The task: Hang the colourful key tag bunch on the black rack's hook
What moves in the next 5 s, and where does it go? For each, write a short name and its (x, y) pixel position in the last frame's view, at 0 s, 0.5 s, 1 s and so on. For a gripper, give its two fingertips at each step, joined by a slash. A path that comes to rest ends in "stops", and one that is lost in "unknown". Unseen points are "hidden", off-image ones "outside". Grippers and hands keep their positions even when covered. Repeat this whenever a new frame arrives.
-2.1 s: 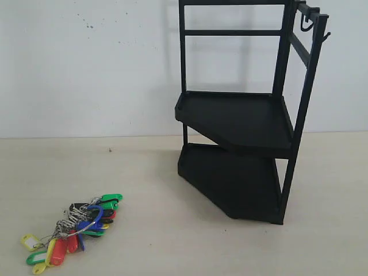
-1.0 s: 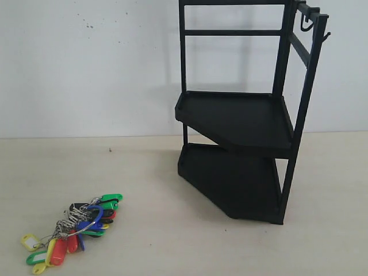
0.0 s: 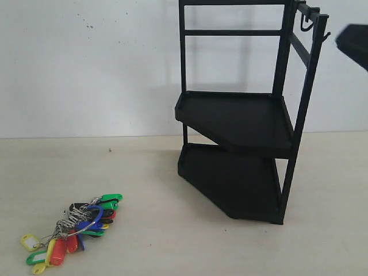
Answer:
colourful key tag bunch: (74, 231) (74, 231) (74, 231) (74, 231) (74, 231) (74, 231) (74, 231) (72, 232) (69, 235) (71, 230) (81, 215)
robot's right gripper: (342, 31)/(342, 31) (348, 100)/(348, 100) outside (230, 184)/(231, 184) (145, 182)/(158, 181) (99, 197)/(119, 201) (90, 210)/(109, 215) (92, 208)/(110, 214) (80, 218)/(99, 223) (89, 219)/(91, 219) (92, 169)/(94, 169)

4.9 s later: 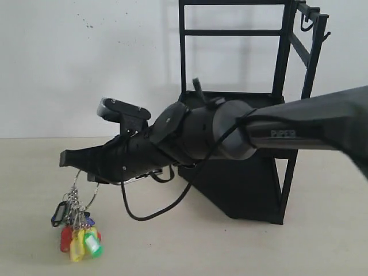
colourful key tag bunch: (78, 219) (93, 204) (111, 210) (117, 204) (161, 174) (249, 122) (307, 80) (357, 40) (352, 58) (334, 75) (317, 85)
robot's right gripper: (89, 177)/(91, 177) (96, 150)/(98, 150) (99, 164)/(101, 163) (110, 163)/(112, 162) (125, 88)/(128, 88) (254, 54)/(257, 53) outside outside outside (345, 18)/(347, 18) (339, 24)/(342, 24)

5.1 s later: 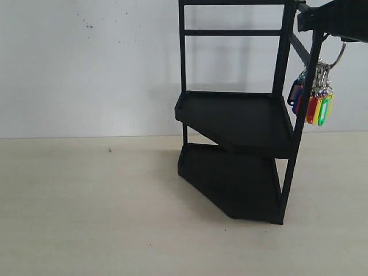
colourful key tag bunch: (315, 86) (312, 87) (300, 111) (302, 108) stops
robot's right gripper: (337, 26)/(339, 25) (331, 27)/(335, 27) (313, 28)/(355, 22) outside outside outside outside outside outside outside outside

